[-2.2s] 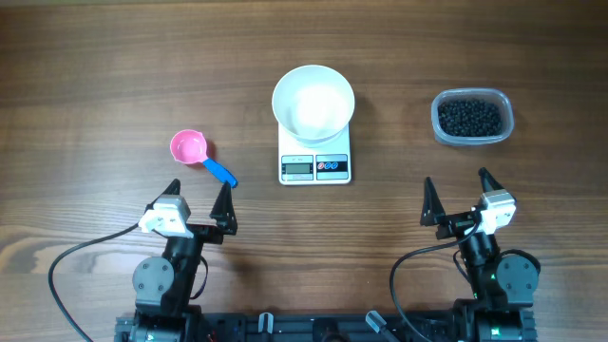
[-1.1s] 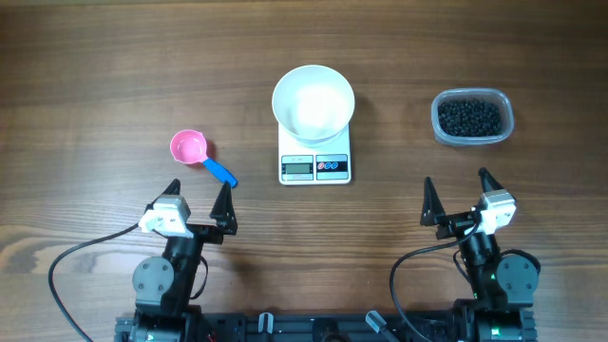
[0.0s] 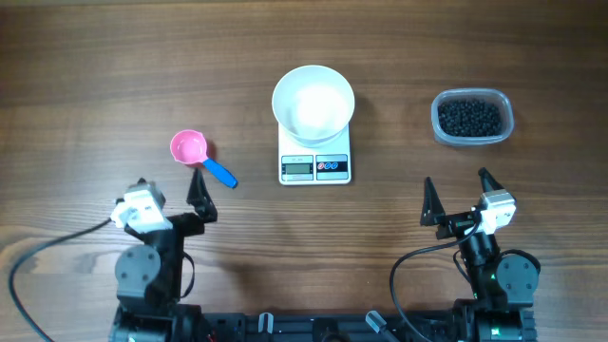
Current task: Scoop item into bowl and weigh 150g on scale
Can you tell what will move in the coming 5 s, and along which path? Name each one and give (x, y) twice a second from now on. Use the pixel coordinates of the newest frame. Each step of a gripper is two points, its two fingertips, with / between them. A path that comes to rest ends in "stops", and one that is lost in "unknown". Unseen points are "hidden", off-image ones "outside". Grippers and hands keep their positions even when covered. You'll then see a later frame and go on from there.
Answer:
pink scoop with blue handle: (199, 155) (199, 155) (199, 155) (199, 155) (199, 155) (199, 155) (199, 155) (202, 151) (199, 151) (214, 152) (231, 152)
robot's left gripper: (145, 179)/(197, 170) (124, 160)/(174, 137) (139, 153)/(186, 129) (153, 165)/(194, 137) (163, 173)/(196, 141) (170, 173)/(186, 148) (176, 167)/(184, 153) (186, 159)/(187, 157) (181, 159)/(181, 159) (195, 160)/(195, 160) (214, 163)/(214, 163)
robot's right gripper: (428, 178)/(479, 169) (428, 178)/(480, 169) (428, 178)/(480, 169) (428, 178)/(480, 169) (428, 178)/(480, 169) (428, 178)/(480, 169) (428, 178)/(480, 169) (428, 178)/(480, 169) (428, 178)/(480, 169) (422, 180)/(435, 183) (413, 180)/(425, 185)

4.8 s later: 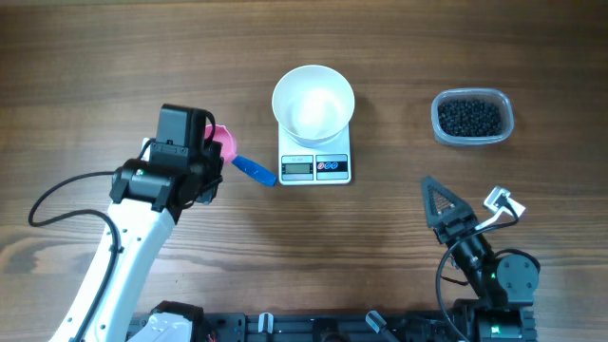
pink scoop with blue handle: (231, 152) (231, 152) (232, 142) (249, 144) (273, 152) (284, 157) (285, 159) (287, 160) stops
robot's left gripper: (213, 163)/(214, 163) (214, 164)/(214, 164) (215, 152)/(215, 152) (224, 153)/(224, 152) (260, 164)/(260, 164) (266, 167)/(266, 167) (272, 171)/(272, 170) stops
robot's right gripper: (423, 179)/(429, 184) (389, 170)/(402, 176) (360, 161)/(364, 158) (311, 177)/(319, 171) (303, 166)/(313, 163) (297, 169)/(305, 167) (300, 168)/(304, 167) (299, 171)/(301, 171) stops

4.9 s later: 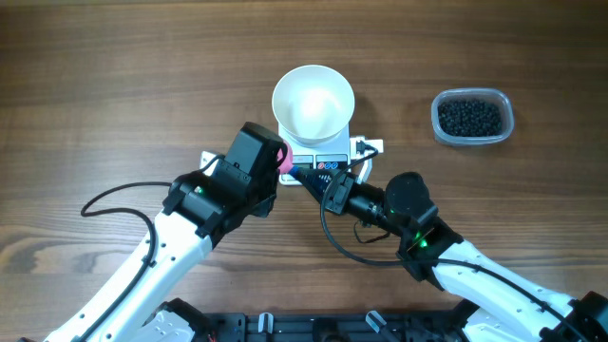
pink scoop with blue handle: (287, 164) (287, 164) (287, 165) (290, 162) (311, 153) (383, 148) (440, 143) (450, 141) stops
robot's left gripper: (270, 173)/(270, 173) (270, 174)/(270, 173) (270, 174)/(270, 174) (270, 178)/(272, 168) (271, 153)/(281, 130) (251, 166)/(283, 133) (302, 156)/(302, 156) (312, 158)/(312, 158) (322, 162)/(322, 162) stops
robot's right gripper: (299, 172)/(300, 172) (299, 173)/(299, 173) (299, 174)/(299, 174) (301, 172)/(302, 172) (321, 158)/(321, 158) (398, 149)/(398, 149) (451, 156)/(452, 156) stops

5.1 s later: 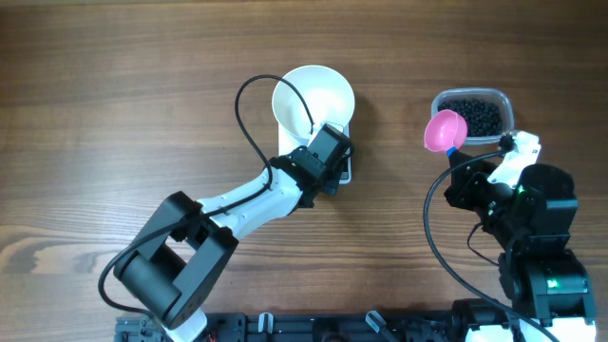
robot's left gripper: (324, 166)/(324, 166) (296, 134)/(323, 142) (270, 137)/(322, 152) (226, 135)/(274, 165) (215, 142)/(264, 173) (223, 157)/(262, 199) (221, 161)/(256, 201) (217, 148)/(252, 189) (216, 151)/(252, 192) (209, 156)/(245, 195) (208, 158)/(239, 202)

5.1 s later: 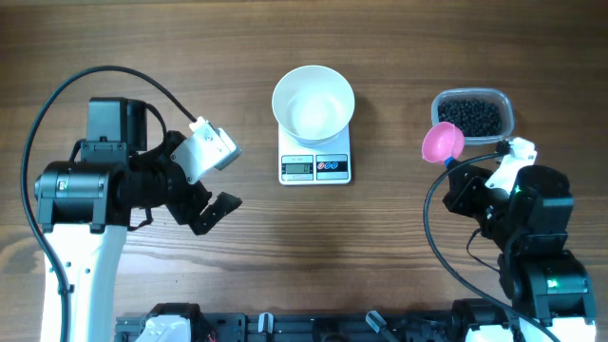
pink scoop with blue handle: (447, 152) (452, 148) (457, 139) (468, 119) (479, 102) hidden (481, 112) (474, 117) (471, 118) (468, 120) (467, 124)
robot's right gripper: (452, 164)/(453, 164) (457, 162)/(459, 162) (465, 150)/(466, 150) (459, 134)/(460, 134) (487, 102)/(488, 102) (501, 103)/(502, 103) (480, 106)/(481, 105) (464, 116)/(465, 115) (471, 115)/(472, 115) (466, 122)/(467, 122) (461, 137)/(462, 137)

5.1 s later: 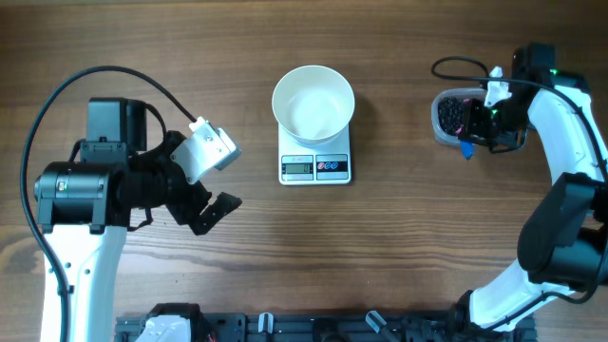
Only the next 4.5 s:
pink scoop with blue handle: (466, 124) (466, 126) (465, 126) (476, 126) (481, 122) (485, 117) (445, 110) (389, 96) (352, 92) (340, 91)
robot's right gripper: (462, 138)/(463, 138) (462, 143)/(463, 143) (462, 141)/(463, 142) (473, 140)/(474, 141) (485, 136)/(486, 136) (482, 131)/(482, 132) (446, 127)/(447, 127) (394, 110)/(394, 111) (354, 113)/(355, 113) (343, 110)/(344, 109)

